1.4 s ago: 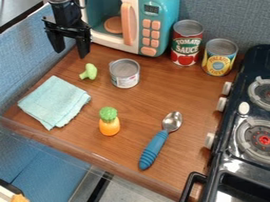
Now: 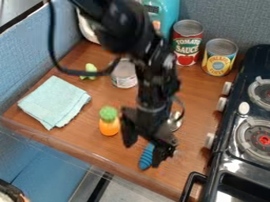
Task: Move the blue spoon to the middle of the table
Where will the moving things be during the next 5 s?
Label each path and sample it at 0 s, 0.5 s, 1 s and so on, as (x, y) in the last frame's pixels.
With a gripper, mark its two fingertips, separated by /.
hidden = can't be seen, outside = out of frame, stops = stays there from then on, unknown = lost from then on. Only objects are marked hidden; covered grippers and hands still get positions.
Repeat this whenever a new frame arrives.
blue-handled spoon: (160, 140) (161, 138) (167, 130) (153, 98) (115, 74) (81, 54) (80, 63) (93, 70) (110, 76) (134, 83) (161, 94)
short silver tin can: (125, 73) (125, 73) (125, 73) (125, 73) (125, 73) (125, 73) (125, 73) (127, 74) (135, 75) (157, 82) (186, 94)
black robot gripper: (128, 146)/(156, 166) (137, 157)/(163, 174) (143, 148)/(158, 156) (130, 116)/(145, 123) (94, 91)/(108, 96) (62, 71)/(76, 74) (62, 78)/(75, 80) (75, 83)/(87, 87) (92, 89)/(104, 94) (116, 97)/(128, 103) (142, 107)/(155, 113)

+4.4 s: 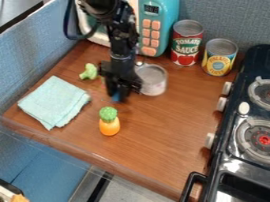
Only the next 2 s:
blue-handled spoon: (128, 81) (156, 92) (171, 97) (156, 90) (151, 89)
short silver tin can: (151, 80) (180, 92) (197, 99) stops
black robot gripper: (111, 95)/(122, 101) (137, 105)/(150, 111) (151, 110)/(165, 116) (137, 102)/(149, 109) (125, 102)/(146, 112)

